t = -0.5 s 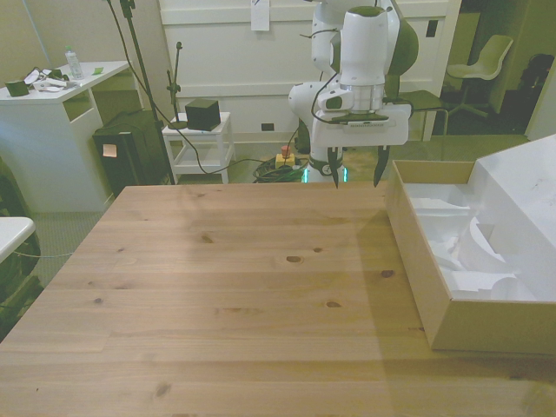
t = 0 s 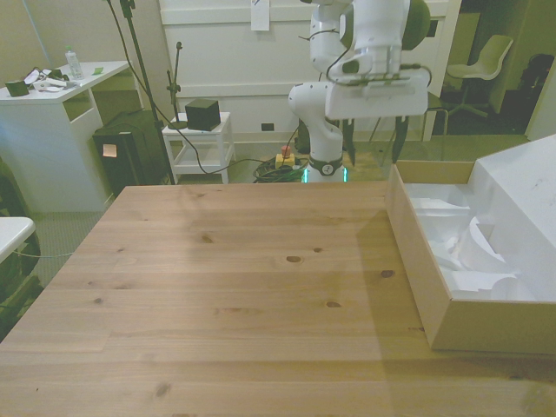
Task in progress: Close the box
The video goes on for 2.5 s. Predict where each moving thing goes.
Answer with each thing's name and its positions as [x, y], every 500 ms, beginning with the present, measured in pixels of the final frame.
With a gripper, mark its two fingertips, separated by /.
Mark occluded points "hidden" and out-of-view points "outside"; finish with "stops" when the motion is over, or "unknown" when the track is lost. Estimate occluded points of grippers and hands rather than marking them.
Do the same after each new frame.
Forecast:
white-lined cardboard box lid: [528, 187] [528, 187] [528, 187] [528, 187] [528, 187] [495, 178]
robot gripper: [354, 166]/[394, 163] outside outside outside outside [455, 89]/[495, 109]

